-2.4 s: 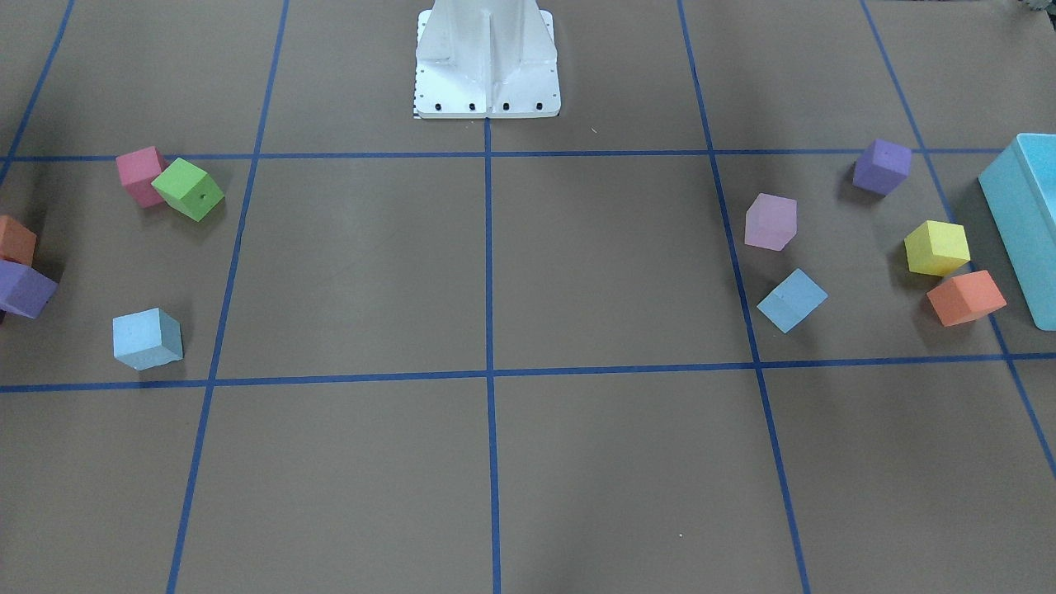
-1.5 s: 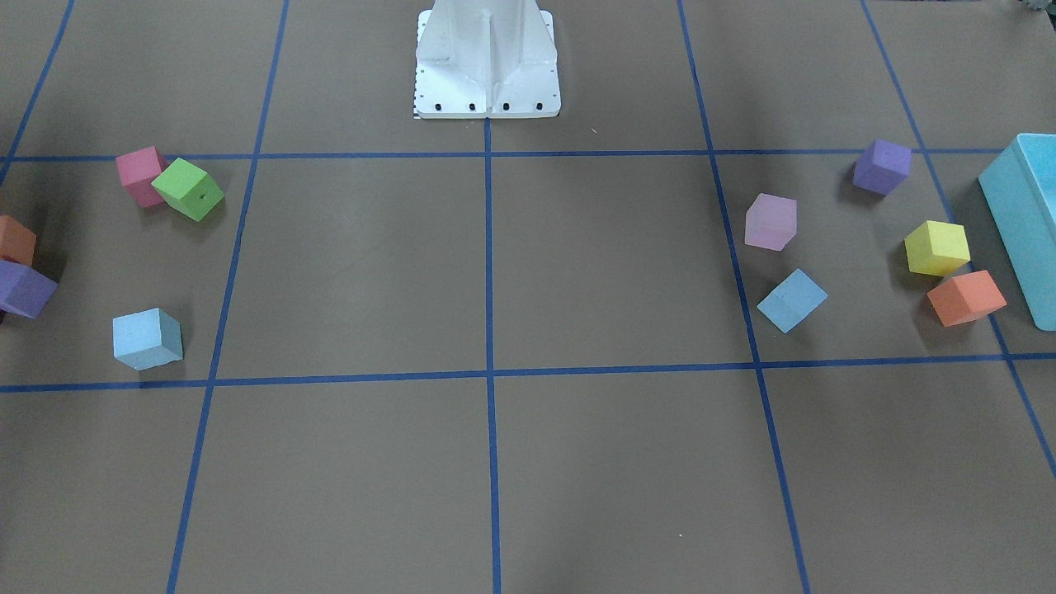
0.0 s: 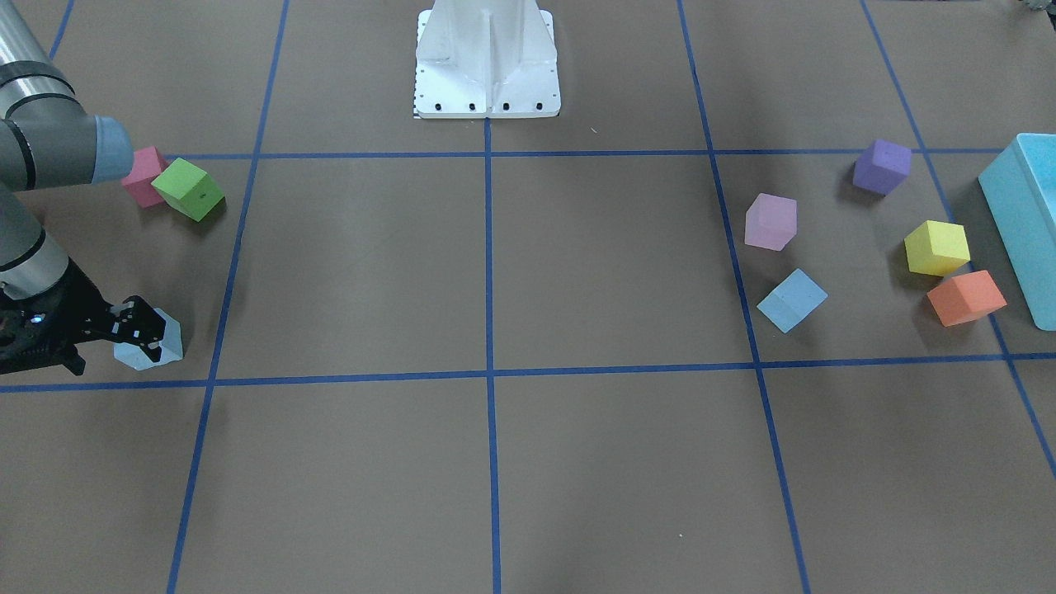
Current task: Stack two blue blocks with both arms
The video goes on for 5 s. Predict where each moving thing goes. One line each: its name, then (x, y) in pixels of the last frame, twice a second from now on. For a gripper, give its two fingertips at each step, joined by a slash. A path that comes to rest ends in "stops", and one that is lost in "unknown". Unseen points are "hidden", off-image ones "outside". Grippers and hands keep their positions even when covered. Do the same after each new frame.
light blue block: (147, 338) (147, 338) (145, 340) (183, 335) (321, 310) (430, 286) (491, 262) (501, 262) (493, 270) stops
robot's right gripper: (156, 360)/(85, 373) (169, 338)/(100, 352) (167, 329)/(109, 343) (201, 324)/(161, 335) (356, 304)/(316, 312) (506, 259)/(470, 258) (524, 251)/(490, 249) (513, 263)/(479, 261) (509, 270)/(470, 269) (521, 274)/(460, 273) (444, 306)/(366, 311)

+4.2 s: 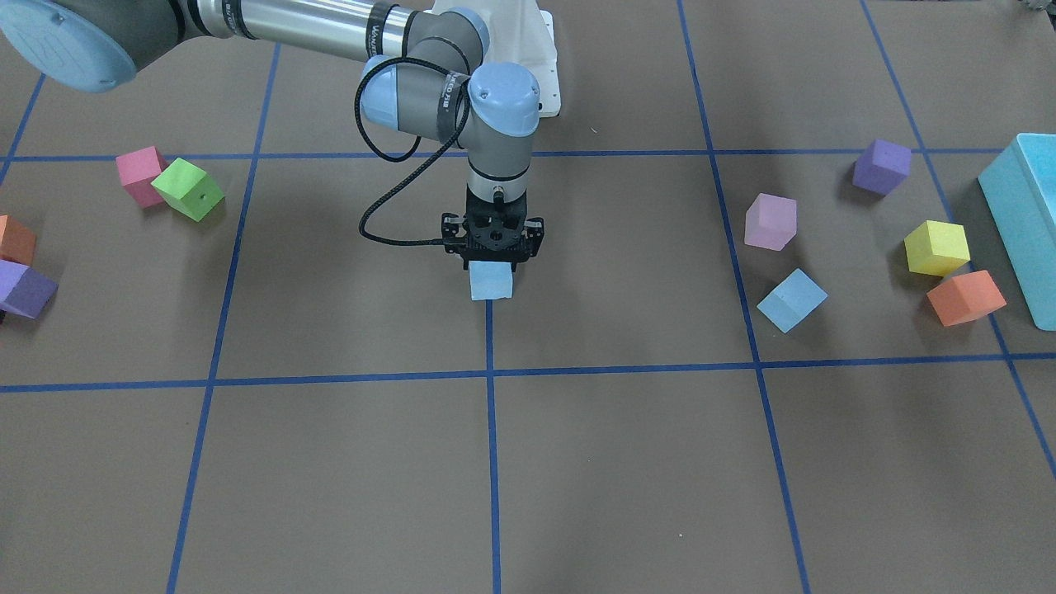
robot's left gripper: outside outside outside outside outside (1005, 250)/(959, 253) (914, 262)/(868, 274) (836, 277)/(791, 294) (816, 283)/(773, 303) (811, 286)/(768, 307) (791, 292)/(750, 310)
robot's right gripper: (516, 270)/(467, 268) (500, 282)/(432, 283) (371, 328)/(286, 338) (135, 362)/(37, 386) outside outside outside outside stops

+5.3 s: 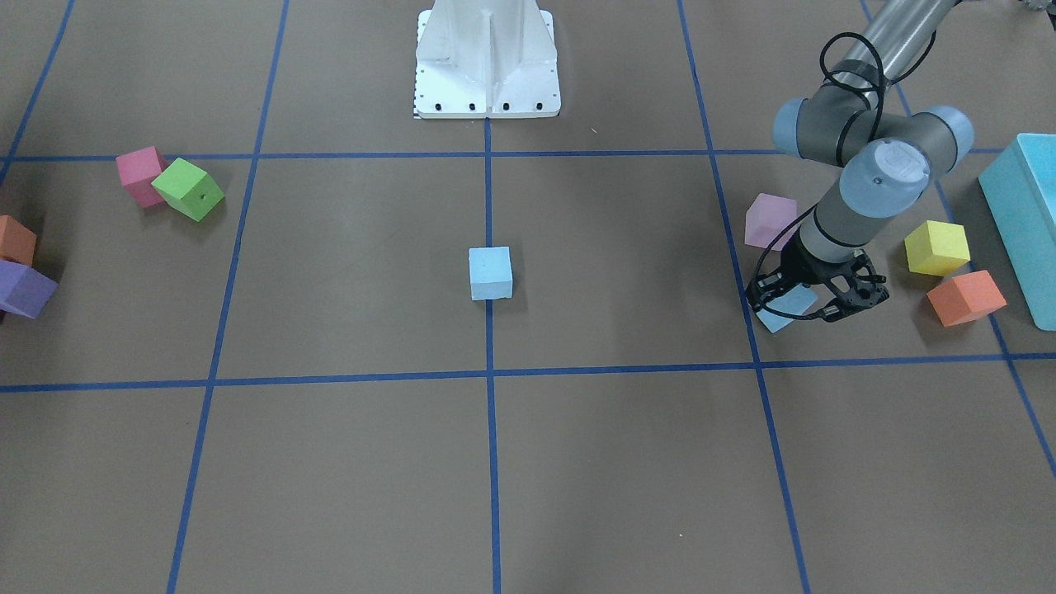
light blue block: (787, 302) (721, 308) (648, 299) (571, 281) (523, 269) (507, 262) (496, 256) stops
robot's left gripper: (776, 295)/(745, 307) (729, 302)/(696, 312) (635, 292)/(596, 298) (554, 272)/(514, 273) (515, 267)/(474, 265) (506, 258)/(466, 256) (506, 257)/(467, 254) (502, 251)/(462, 248) stops

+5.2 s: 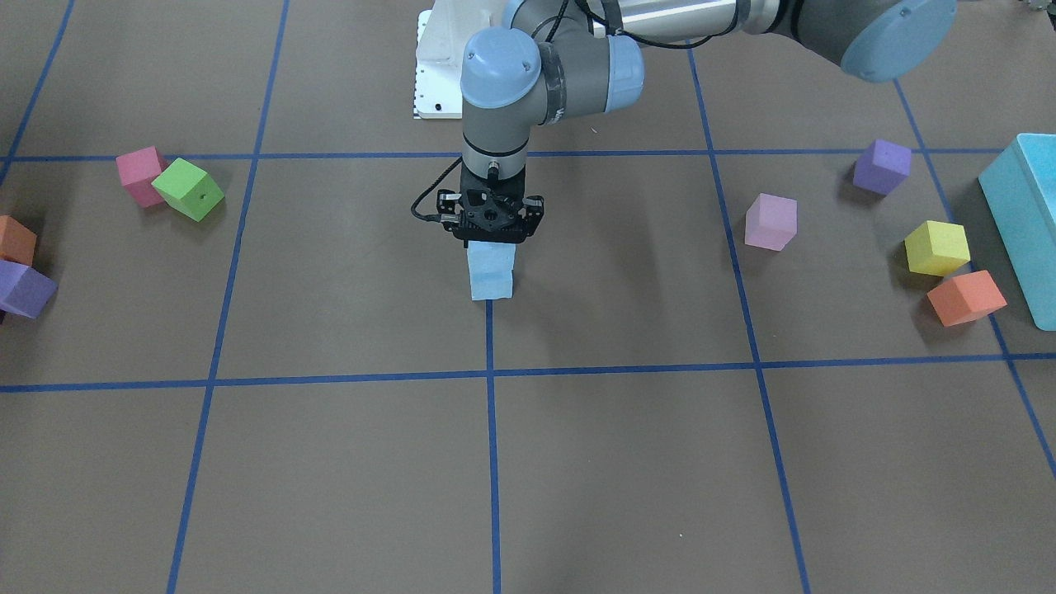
robot's left gripper: (499, 246)/(459, 243) (509, 245)/(451, 241) (513, 236)/(450, 230) (580, 215)/(510, 204) (787, 255)/(715, 240) (1033, 253)/(962, 243) outside/(1040, 215) outside stops

